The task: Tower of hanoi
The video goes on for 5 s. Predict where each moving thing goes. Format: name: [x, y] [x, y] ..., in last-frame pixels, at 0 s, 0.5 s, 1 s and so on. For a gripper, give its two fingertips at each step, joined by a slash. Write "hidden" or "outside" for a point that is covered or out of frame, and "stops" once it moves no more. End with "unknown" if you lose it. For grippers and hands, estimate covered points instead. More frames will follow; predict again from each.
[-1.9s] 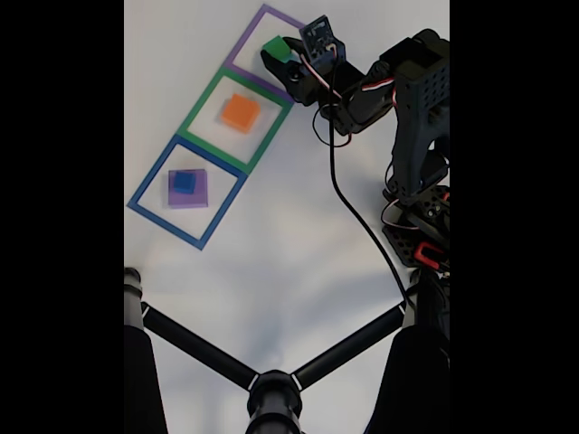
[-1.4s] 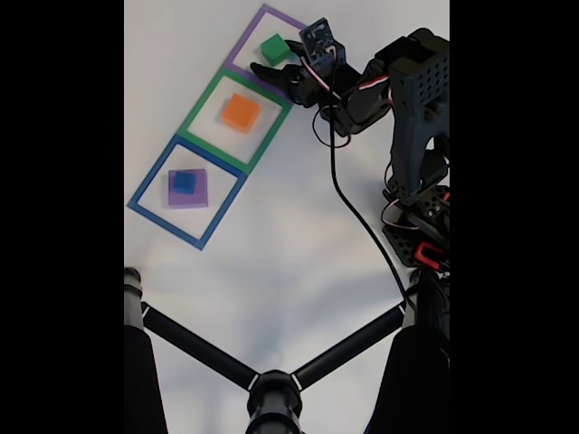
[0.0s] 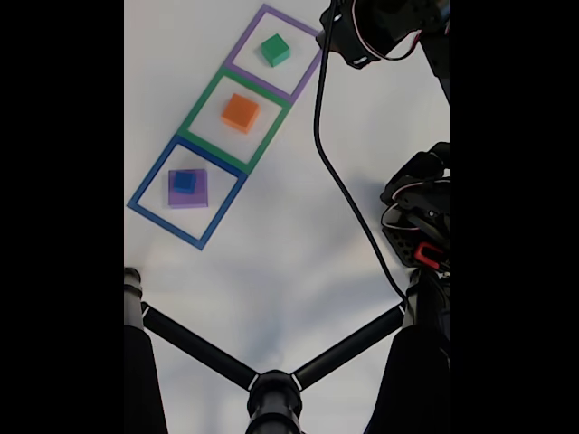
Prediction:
black robot gripper: [317, 38]/[323, 19] [294, 80]/[302, 66] [259, 114]/[264, 101] [216, 147]/[223, 122] [189, 184]/[202, 139] [177, 193]/[189, 148] [174, 199]/[183, 156] [177, 209]/[184, 167] [179, 206]/[185, 170] [179, 201]/[185, 172] [179, 196]/[185, 175]

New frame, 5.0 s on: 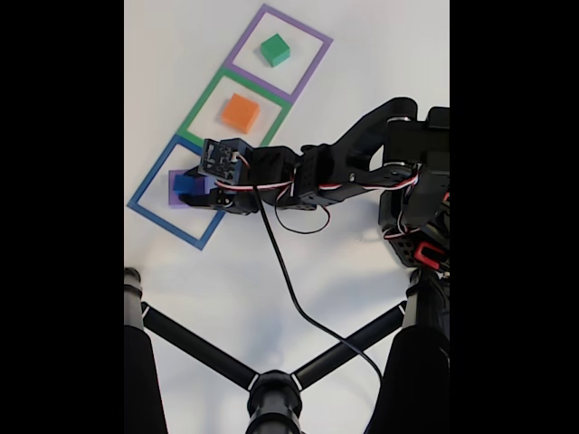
small blue cube: [185, 184] [206, 143] [227, 101] [248, 60] [283, 35] [297, 50] [290, 42] [286, 39] [281, 36] stops
black robot gripper: [179, 196]/[185, 175] [200, 157]/[209, 133] [221, 118]/[234, 91] [242, 79]/[259, 50] [276, 53]/[291, 31] [289, 60]/[307, 46] [280, 51]/[301, 37] [276, 47]/[296, 34] [271, 42]/[291, 32] [269, 36]/[291, 23] [267, 29]/[291, 15]

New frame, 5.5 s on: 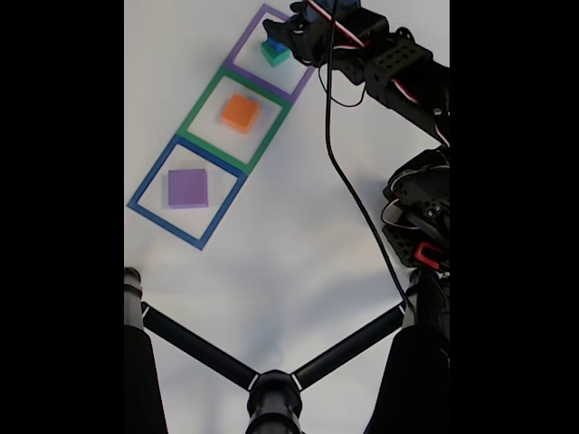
black robot gripper: [264, 23]/[291, 6] [287, 19]/[298, 7] [305, 36]/[317, 23] [278, 80]/[309, 49] [249, 115]/[287, 70] [238, 131]/[272, 82] [230, 141]/[261, 92] [226, 144]/[255, 96] [226, 139]/[253, 98] [226, 133]/[250, 98] [228, 125]/[248, 96]

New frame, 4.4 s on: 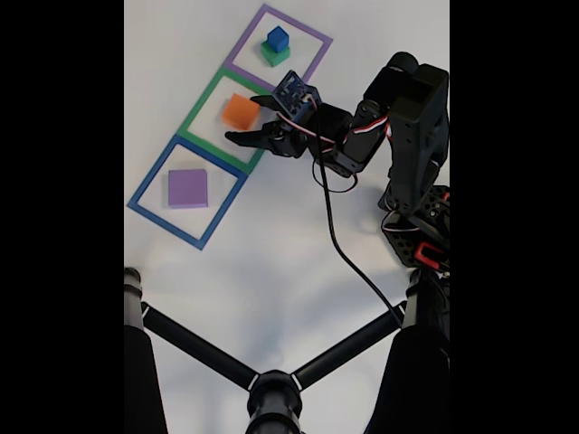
orange block: [241, 113] [240, 110] [234, 97] [234, 84] [255, 97] [261, 123] [230, 146] [200, 168] [191, 176] [187, 179] [185, 183]
black robot gripper: [225, 135]/[251, 99] [227, 126]/[249, 97] [222, 112]/[244, 83] [222, 101]/[247, 66] [244, 120]/[266, 73] [251, 148]/[269, 97] [222, 167]/[237, 122] [193, 186]/[205, 148] [185, 194]/[194, 156] [181, 198]/[190, 161] [178, 205]/[185, 165]

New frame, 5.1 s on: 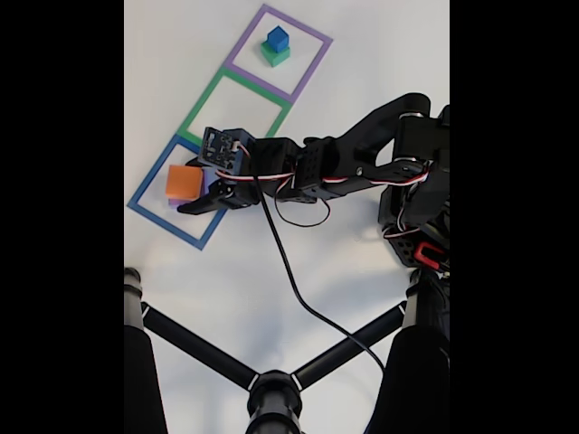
black robot gripper: [177, 209]/[185, 165] [166, 185]/[175, 142] [204, 105]/[209, 89] [230, 80]/[244, 64] [257, 56]/[280, 40] [277, 39]/[307, 21] [267, 50]/[301, 29] [258, 58]/[295, 35] [253, 54]/[288, 31] [256, 45]/[284, 28] [262, 39]/[282, 27]

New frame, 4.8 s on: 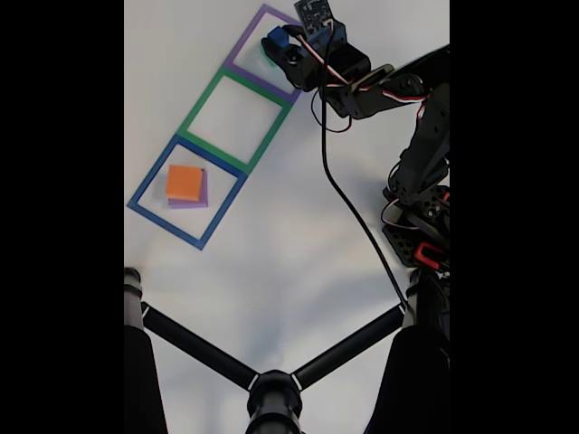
small blue cube: [278, 38] [276, 37] [274, 30] [288, 40] [302, 51] [279, 69] [256, 88] [242, 102] [241, 108] [241, 112] [241, 112]
black robot gripper: [262, 40]/[283, 28] [262, 37]/[281, 25] [260, 31]/[279, 18] [273, 46]/[293, 28] [287, 61]/[307, 38] [265, 78]/[283, 56] [243, 94]/[260, 75] [229, 107]/[245, 88] [227, 114]/[243, 95] [224, 119]/[241, 96] [234, 96]/[253, 72]

